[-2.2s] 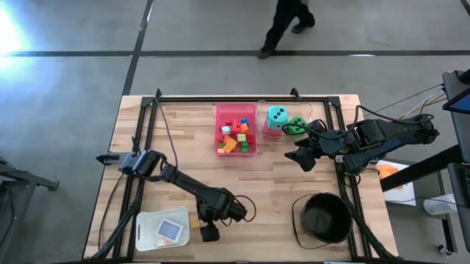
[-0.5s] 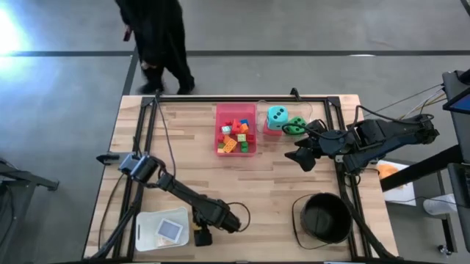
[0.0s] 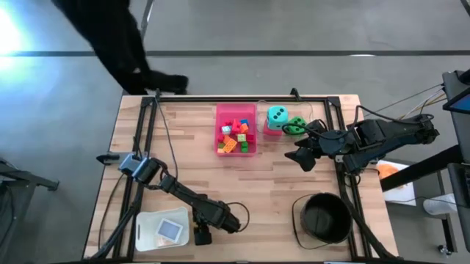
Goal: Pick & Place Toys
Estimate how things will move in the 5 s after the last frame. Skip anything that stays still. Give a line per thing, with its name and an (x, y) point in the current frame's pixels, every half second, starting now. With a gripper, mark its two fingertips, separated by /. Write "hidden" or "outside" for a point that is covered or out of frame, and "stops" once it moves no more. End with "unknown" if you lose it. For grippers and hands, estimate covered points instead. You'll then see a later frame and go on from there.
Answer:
robot's left gripper: (194, 218)/(195, 229) (196, 221)/(196, 228) (200, 222)/(201, 229) (207, 222)/(207, 229) (220, 215)/(222, 222) (232, 199)/(235, 205) (236, 174)/(240, 180) (230, 144)/(234, 146) (226, 127)/(231, 129) (233, 127)/(238, 129) (233, 130)/(238, 132)

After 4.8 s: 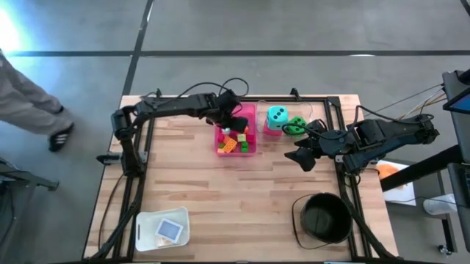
robot's left gripper: (234, 127)/(239, 129) (231, 135)/(236, 137) (231, 142)/(236, 145) (230, 143)/(235, 145) (229, 144)/(238, 147) (229, 143)/(239, 147) (230, 139)/(237, 141) (227, 131)/(229, 132) (220, 126)/(221, 127) (223, 131)/(224, 132) (223, 132)/(224, 134)

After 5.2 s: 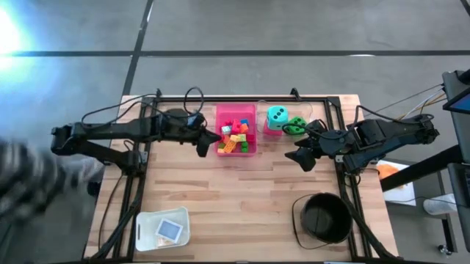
robot's left gripper: (221, 137)/(222, 138) (218, 146)/(218, 148) (204, 148)/(204, 150) (196, 149)/(196, 151) (191, 152)/(191, 154) (186, 153)/(186, 155) stops
robot's right gripper: (286, 155)/(294, 145) (286, 155)/(294, 145) (286, 155)/(294, 145) (286, 155)/(294, 145) (286, 155)/(294, 145) (285, 155)/(294, 145) (285, 155)/(294, 145) (285, 155)/(294, 145) (283, 147)/(293, 139) (291, 141)/(300, 129) (318, 153)/(318, 136)

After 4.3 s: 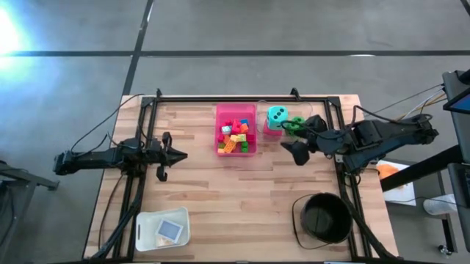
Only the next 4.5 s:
robot's right gripper: (281, 144)/(292, 135) (313, 139)/(320, 124) (326, 169)/(315, 151) (318, 161)/(313, 144) (311, 159)/(309, 142) (309, 176)/(303, 159) (321, 200)/(306, 184) (316, 198)/(303, 181) stops

